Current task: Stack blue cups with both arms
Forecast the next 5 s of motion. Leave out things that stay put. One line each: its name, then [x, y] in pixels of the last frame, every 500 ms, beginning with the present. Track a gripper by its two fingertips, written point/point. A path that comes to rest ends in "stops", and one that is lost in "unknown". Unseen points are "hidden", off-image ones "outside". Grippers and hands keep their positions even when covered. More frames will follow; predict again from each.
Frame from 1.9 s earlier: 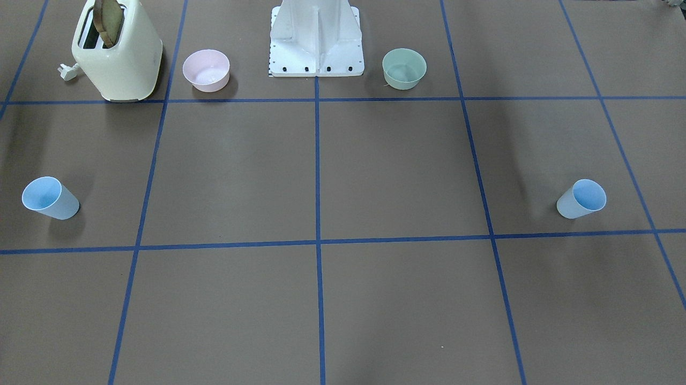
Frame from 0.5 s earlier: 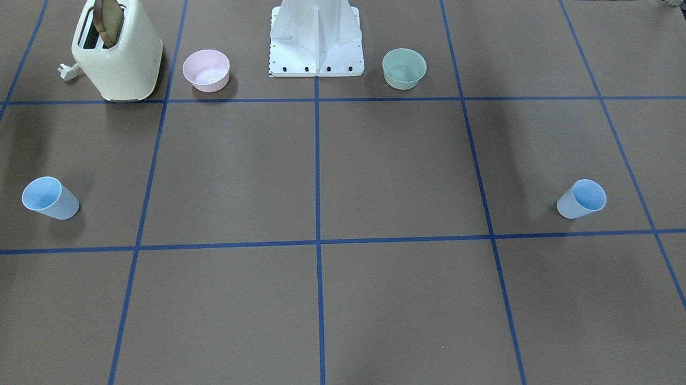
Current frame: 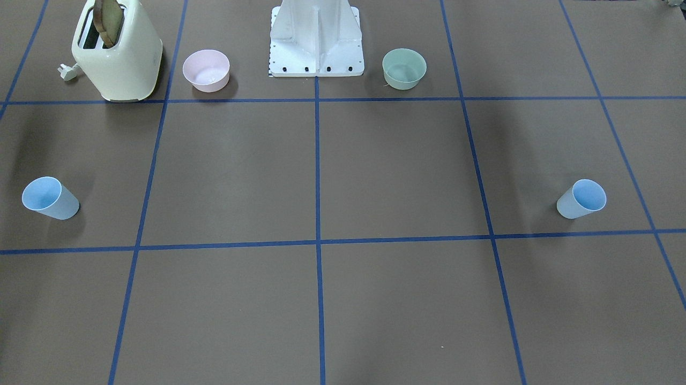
light blue cup: [581, 199] [581, 199] [581, 199] [581, 199] [581, 199] [578, 197] [562, 191] [480, 186] [399, 180] [317, 174] [317, 173]
robot's left gripper: outside outside/[662, 179] [659, 191]/[620, 182] [633, 194]/[597, 186] [622, 202]/[591, 195] [600, 201]/[596, 200] [582, 194]/[581, 194] [503, 196]/[502, 196] [385, 181]/[384, 181] [337, 171]/[336, 171] [334, 168]/[333, 168]

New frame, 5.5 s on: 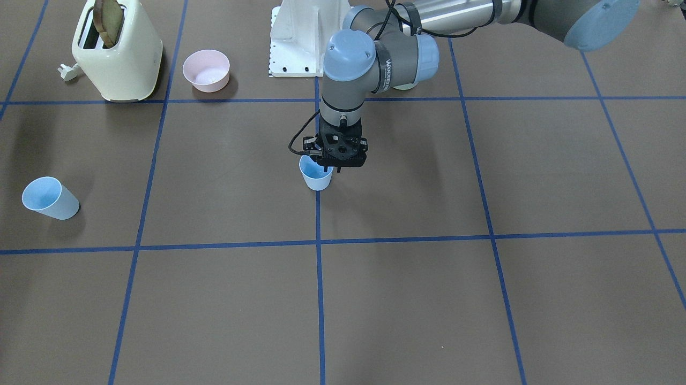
light blue cup: [50, 198] [50, 198] [50, 198] [50, 198] [50, 198] [50, 198] [50, 198] [50, 198] [72, 198] [106, 198] [148, 194]
robot's left gripper: [337, 168]/[330, 168] [366, 170]/[330, 168] [470, 185]/[427, 179] [643, 203]/[591, 193] outside outside outside outside outside stops
robot's right gripper: outside outside outside outside [32, 174]/outside [33, 183]/outside [39, 188]/outside [43, 192]/[15, 202] [35, 199]/[34, 199] [44, 199]/[42, 199] [136, 196]/[135, 197]

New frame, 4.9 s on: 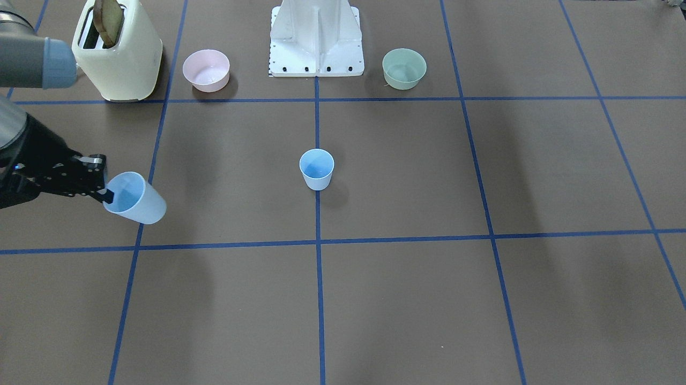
light blue cup: [134, 198] [209, 177] [283, 157] [316, 151] [314, 158] [312, 164] stops
robot's right gripper: [111, 200]/[110, 200] [229, 174]/[228, 174] [289, 145]/[288, 145] [300, 144]/[299, 144] [299, 147]/[298, 147] [311, 152]/[287, 151] [293, 174]/[250, 173] [168, 219]/[114, 225] outside outside outside

